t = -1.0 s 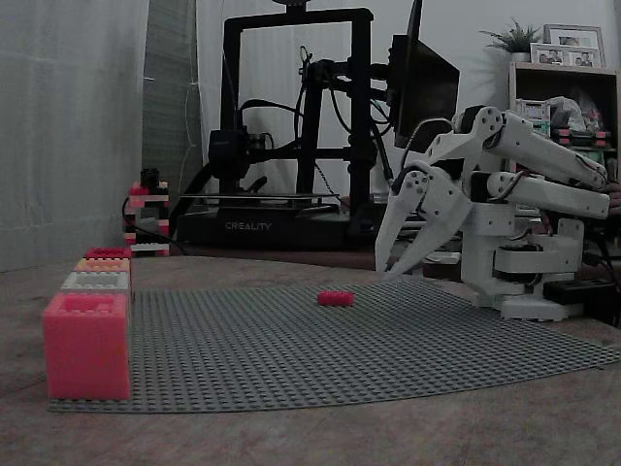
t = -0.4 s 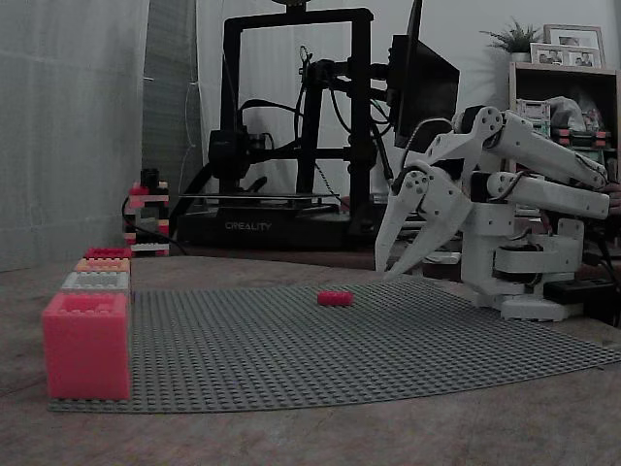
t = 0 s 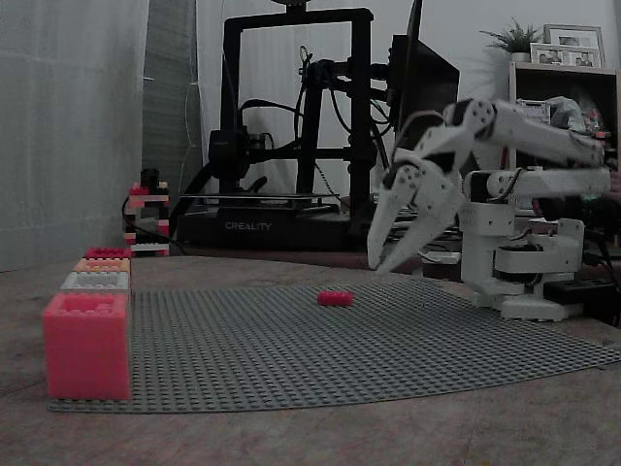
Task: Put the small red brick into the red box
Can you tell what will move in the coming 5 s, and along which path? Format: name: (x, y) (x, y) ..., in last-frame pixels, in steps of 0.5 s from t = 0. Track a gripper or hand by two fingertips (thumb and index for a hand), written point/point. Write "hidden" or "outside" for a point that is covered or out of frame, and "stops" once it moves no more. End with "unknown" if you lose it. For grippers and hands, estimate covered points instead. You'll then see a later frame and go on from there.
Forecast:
small red brick: (335, 298) (335, 298) (335, 298) (336, 298) (305, 284) (229, 246) (154, 208) hidden hidden hidden hidden
human hand: (602, 186)/(596, 177) (594, 167)/(588, 157) (586, 155)/(579, 149) (583, 152)/(576, 147) (578, 152)/(571, 147) (569, 152)/(560, 149) (559, 152)/(549, 151) (556, 153)/(547, 152) (556, 153)/(546, 152) (555, 153)/(545, 152) outside
gripper: (375, 270)/(375, 270) (348, 248)/(348, 248) (344, 277)/(335, 279) (341, 299)/(330, 302) (330, 299)/(324, 300) (218, 237)/(210, 230) (153, 210)/(146, 203) (124, 217)/(118, 210) (118, 229)/(110, 219) (127, 219)/(127, 219) (269, 233)/(269, 233)

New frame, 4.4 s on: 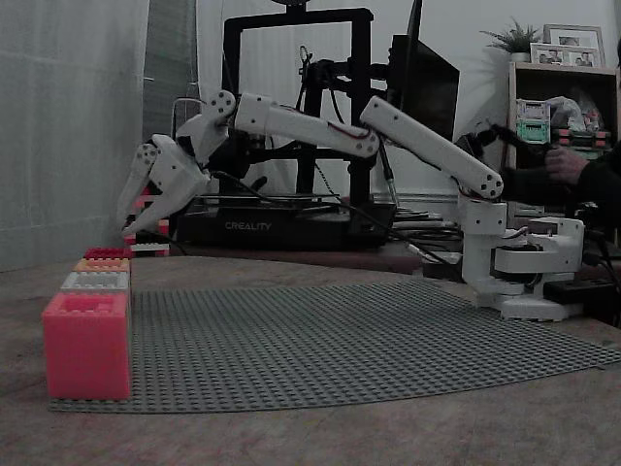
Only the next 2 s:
human hand: (555, 153)/(545, 152) outside outside outside (606, 197)/(602, 189)
gripper: (122, 231)/(122, 231) (224, 210)/(224, 210) (376, 284)/(376, 284) (383, 275)/(383, 275) (383, 275)/(383, 275)

